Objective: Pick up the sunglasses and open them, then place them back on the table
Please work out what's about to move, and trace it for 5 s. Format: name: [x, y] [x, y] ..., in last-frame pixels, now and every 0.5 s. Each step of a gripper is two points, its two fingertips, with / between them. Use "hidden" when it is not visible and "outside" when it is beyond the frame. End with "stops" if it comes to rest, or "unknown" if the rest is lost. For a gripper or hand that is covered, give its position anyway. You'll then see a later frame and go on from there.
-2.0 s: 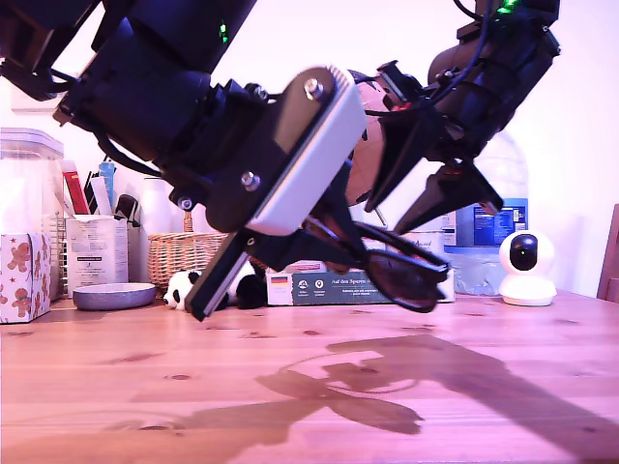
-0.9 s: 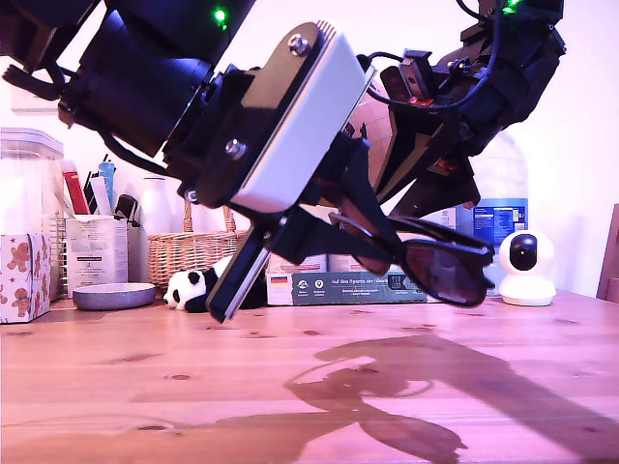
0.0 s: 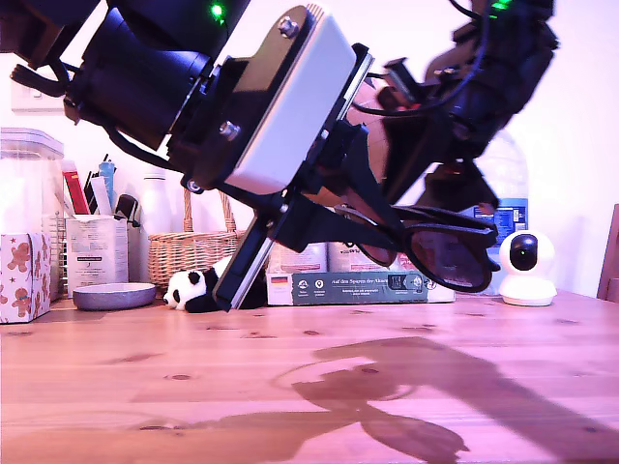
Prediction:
black sunglasses: [424, 247] [426, 254] [425, 264] [401, 270] [358, 285] [340, 298] [339, 279] [342, 250] [352, 213] [354, 200] [357, 206]
robot's left gripper: [410, 239]/[408, 244] [410, 247]/[408, 252] [406, 249]/[404, 254] [383, 259]/[381, 263] [327, 276]/[325, 280] [304, 290]/[301, 294] [307, 274]/[305, 278] [313, 251]/[311, 255] [325, 215]/[324, 218] [329, 201]/[328, 205] [336, 212]/[334, 216]
robot's right gripper: [375, 220]/[393, 240] [368, 225]/[387, 245] [407, 259]/[428, 270] [418, 266]/[439, 273] [438, 267]/[459, 274] [423, 246]/[443, 252] [357, 190]/[373, 201] [328, 187]/[344, 198] [332, 196]/[349, 203] [339, 200]/[357, 205] [363, 206]/[380, 207]

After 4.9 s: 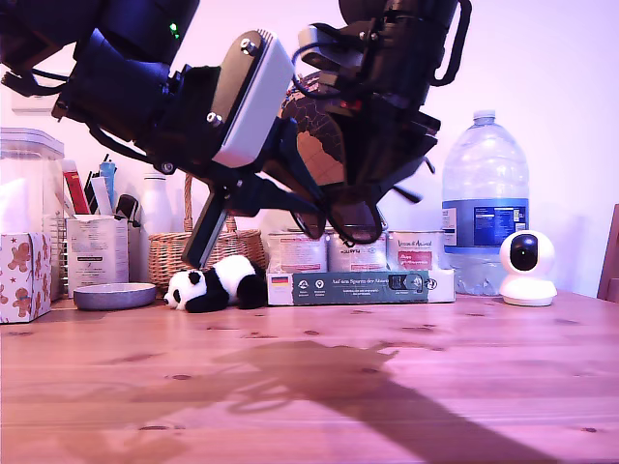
black sunglasses: [357, 202] [360, 223] [363, 243] [358, 261] [350, 278] [342, 294] [326, 337] [317, 364] stops
robot's left gripper: [332, 208]/[331, 212] [347, 219]/[345, 222] [338, 244]/[336, 248] [331, 253]/[329, 257] [311, 299]/[308, 303] [311, 292]/[308, 295] [296, 330]/[293, 333] [279, 355]/[275, 359] [288, 342]/[257, 371] [270, 203]/[253, 225] [252, 119]/[252, 120]
robot's right gripper: [357, 205]/[373, 207] [388, 206]/[404, 204] [412, 205]/[428, 203] [452, 204]/[471, 203] [474, 204]/[495, 203] [474, 204]/[495, 203] [476, 204]/[496, 204] [476, 204]/[496, 204] [476, 204]/[496, 204] [477, 203]/[488, 203] [447, 193]/[448, 193]

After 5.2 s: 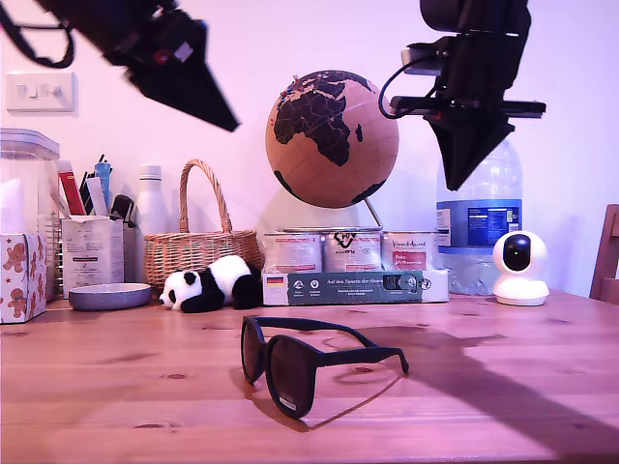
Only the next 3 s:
robot's left gripper: [235, 127]/[235, 127] [127, 56]/[127, 56] [83, 46]/[83, 46] [54, 143]/[54, 143] [27, 134]/[27, 133] outside outside
robot's right gripper: [452, 190]/[453, 190] [463, 13]/[464, 13] [542, 40]/[543, 39] outside outside outside outside

